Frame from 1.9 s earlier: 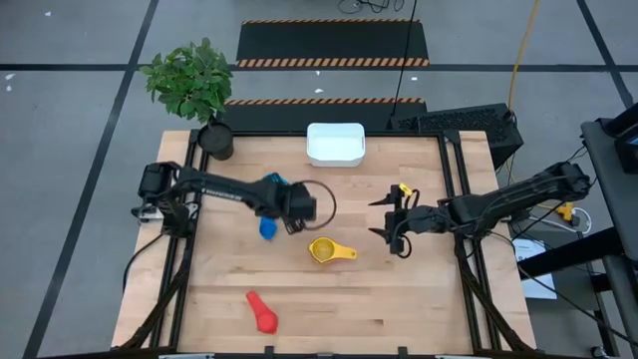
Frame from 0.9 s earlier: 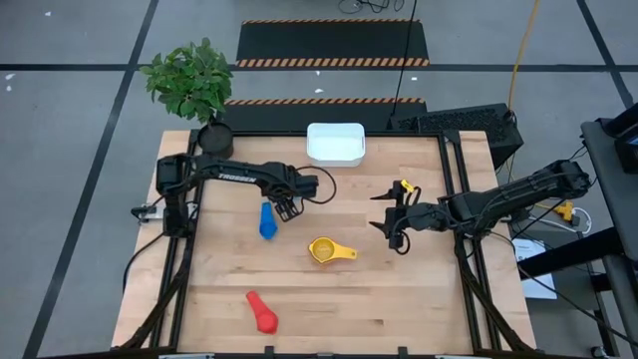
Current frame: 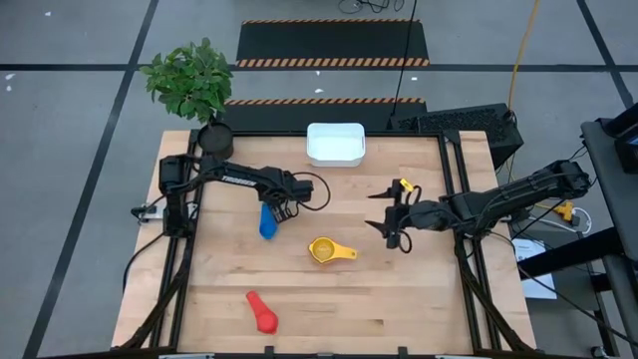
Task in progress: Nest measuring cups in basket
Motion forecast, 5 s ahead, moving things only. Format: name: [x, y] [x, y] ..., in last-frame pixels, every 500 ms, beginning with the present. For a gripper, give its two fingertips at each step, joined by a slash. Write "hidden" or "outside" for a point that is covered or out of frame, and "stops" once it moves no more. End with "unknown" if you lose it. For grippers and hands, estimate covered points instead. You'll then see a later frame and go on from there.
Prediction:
teal measuring cup: hidden hidden hidden hidden hidden [341, 255] [339, 266] [337, 277] [336, 281] stops
robot's left gripper: [270, 195]/[271, 197] [282, 210]/[283, 211] [306, 217]/[307, 218] [324, 246]/[324, 247] [342, 260]/[343, 261] [346, 264]/[347, 265] [347, 279]/[347, 280] [342, 291]/[343, 292] stops
robot's right gripper: [365, 220]/[368, 198] [365, 226]/[366, 203] [369, 228]/[368, 206] [374, 239]/[370, 219] [382, 246]/[379, 227] [382, 266]/[382, 251] [372, 280]/[373, 274] [367, 285]/[369, 282] [360, 281]/[362, 276] [355, 275]/[355, 272] [355, 274]/[355, 273]

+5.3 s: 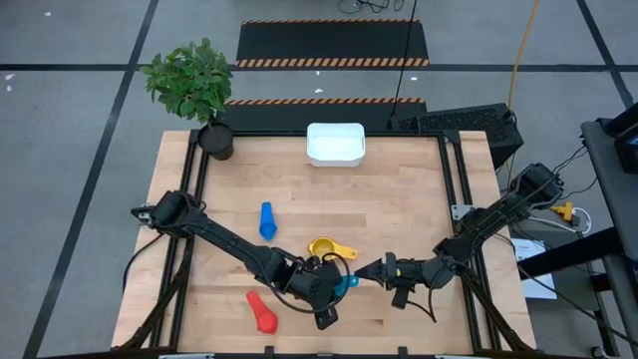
teal measuring cup: [336, 285] [333, 286] [331, 285] [331, 283] [330, 281] [328, 282] [328, 283] [328, 283] [327, 276] [327, 261] [329, 254]
robot's left gripper: [338, 296]/[339, 298] [333, 299]/[334, 299] [328, 297]/[329, 298] [330, 294]/[330, 295] [328, 295]/[329, 296] [325, 296]/[326, 297] [325, 297]/[325, 298] [325, 297]/[325, 299] [328, 283]/[330, 289] [322, 268]/[330, 283] [310, 263]/[318, 279]
robot's right gripper: [355, 274]/[355, 273] [356, 276]/[356, 274] [357, 287]/[356, 281] [353, 289]/[351, 284] [342, 285]/[342, 280] [341, 286]/[339, 282] [340, 286]/[340, 285] [339, 281]/[338, 278] [339, 277]/[339, 277] [343, 257]/[343, 257] [346, 253]/[346, 253]

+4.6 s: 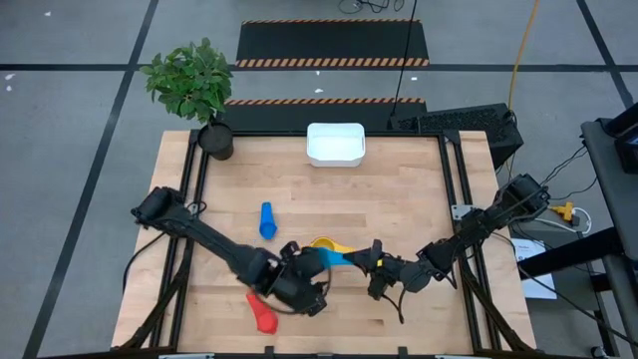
teal measuring cup: [327, 257] [330, 253] [338, 243] [334, 245] [332, 247] stops
robot's left gripper: [319, 266]/[327, 282] [309, 262]/[317, 279] [312, 254]/[320, 271] [316, 238]/[325, 254] [317, 239]/[325, 254] [319, 240]/[328, 256] [321, 241]/[329, 257] [324, 241]/[332, 258] [325, 238]/[333, 254] [326, 244]/[334, 260] [323, 256]/[331, 272]
robot's right gripper: [344, 256]/[344, 256] [346, 250]/[346, 250] [356, 240]/[356, 240] [355, 242]/[355, 242] [347, 248]/[347, 248] [346, 252]/[346, 250] [348, 250]/[349, 244] [358, 243]/[357, 234] [352, 259]/[352, 254] [338, 259]/[337, 256] [338, 254]/[337, 251]

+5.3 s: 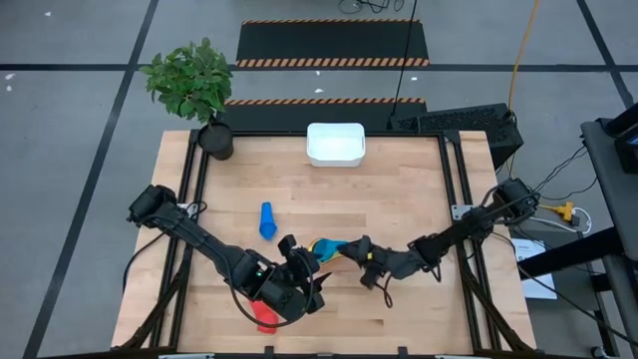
teal measuring cup: [329, 249] [326, 247] [323, 245] [320, 247] stops

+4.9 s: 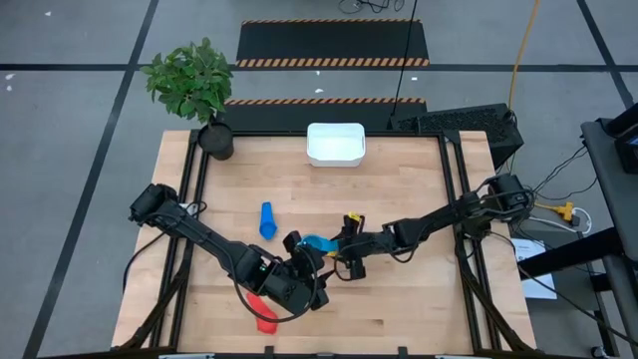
teal measuring cup: [317, 244] [315, 245] [311, 246] [308, 246] [301, 247] [300, 247] [300, 248] [300, 249] [300, 249] [311, 247] [324, 243]
robot's right gripper: [332, 257]/[331, 240] [331, 259]/[329, 242] [330, 259]/[329, 241] [324, 262]/[323, 245] [323, 263]/[322, 245] [318, 261]/[319, 236] [316, 259]/[316, 241] [318, 255]/[318, 245] [320, 259]/[319, 245] [322, 253]/[321, 245] [339, 246]/[339, 238]

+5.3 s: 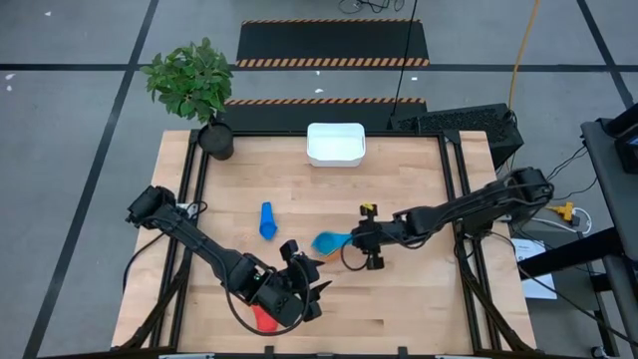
teal measuring cup: [332, 241] [340, 239] [355, 235] [378, 228] [392, 219] [396, 213] stops
yellow measuring cup: [332, 245] [340, 242] [354, 239] [375, 235] [385, 233] [386, 234] [385, 236] [383, 241] [379, 242] [371, 242] [365, 242]
orange measuring cup: [332, 249] [341, 246] [354, 243] [373, 240] [383, 238] [384, 238] [383, 239] [381, 243] [376, 244] [368, 245] [361, 245]
robot's left gripper: [324, 263]/[331, 281] [325, 264]/[331, 281] [325, 289]/[330, 307] [298, 312]/[304, 327] [292, 312]/[298, 327] [291, 309]/[297, 325] [299, 295]/[307, 311] [313, 288]/[320, 304] [315, 286]/[322, 302] [314, 287]/[321, 303] [302, 275]/[308, 291]
robot's right gripper: [352, 243]/[351, 235] [359, 240]/[359, 231] [369, 233]/[369, 224] [380, 233]/[380, 218] [393, 235]/[392, 216] [399, 230]/[401, 212] [394, 239]/[394, 221] [390, 254]/[388, 238] [383, 247]/[382, 245] [377, 230]/[377, 230] [361, 257]/[361, 255]

